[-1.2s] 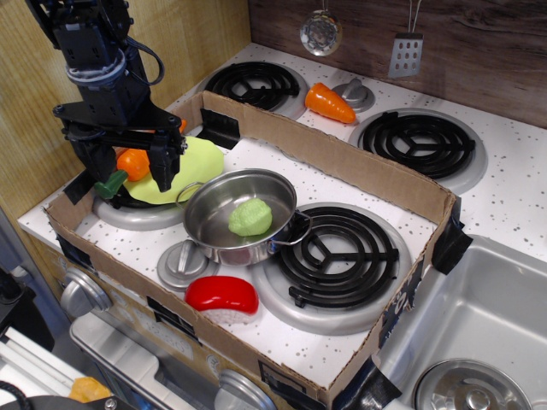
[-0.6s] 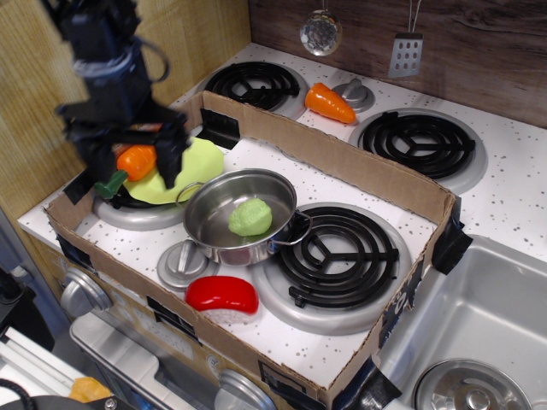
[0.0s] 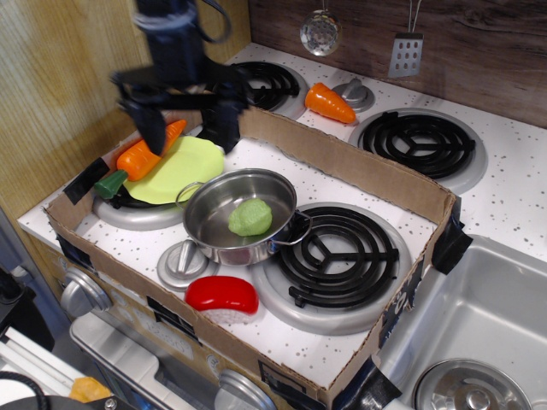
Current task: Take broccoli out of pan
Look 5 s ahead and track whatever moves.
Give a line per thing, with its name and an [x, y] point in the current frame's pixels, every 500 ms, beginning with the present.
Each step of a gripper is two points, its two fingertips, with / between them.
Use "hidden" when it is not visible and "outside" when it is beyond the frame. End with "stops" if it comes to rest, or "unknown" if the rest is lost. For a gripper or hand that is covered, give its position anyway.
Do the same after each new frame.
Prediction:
green toy broccoli: [250, 218] [250, 218] [250, 218] [250, 218] [250, 218] [245, 214] [216, 195] [188, 177] [164, 175] [146, 199] [127, 223]
black robot gripper: [157, 155]/[228, 152] [196, 178]/[263, 172] [203, 197]/[270, 187] [210, 217]/[276, 203] [216, 228]/[279, 214] [214, 233]/[275, 218] [187, 215]/[246, 199] [160, 196]/[218, 180] [135, 193]/[194, 177] [113, 213]/[176, 196] [91, 233]/[158, 214]

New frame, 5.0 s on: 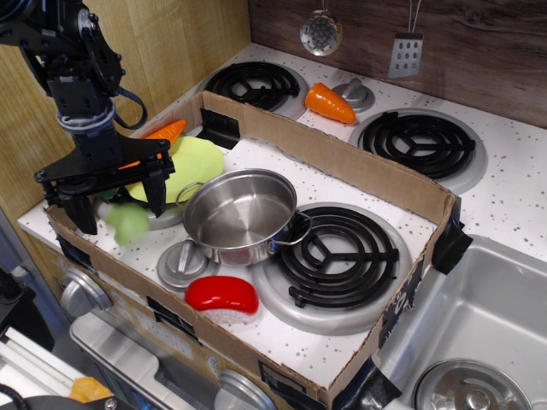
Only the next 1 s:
green toy broccoli: [127, 223] [125, 236] [133, 238]
black robot gripper: [91, 233]/[158, 214] [84, 224]/[155, 207] [86, 199]/[158, 186]

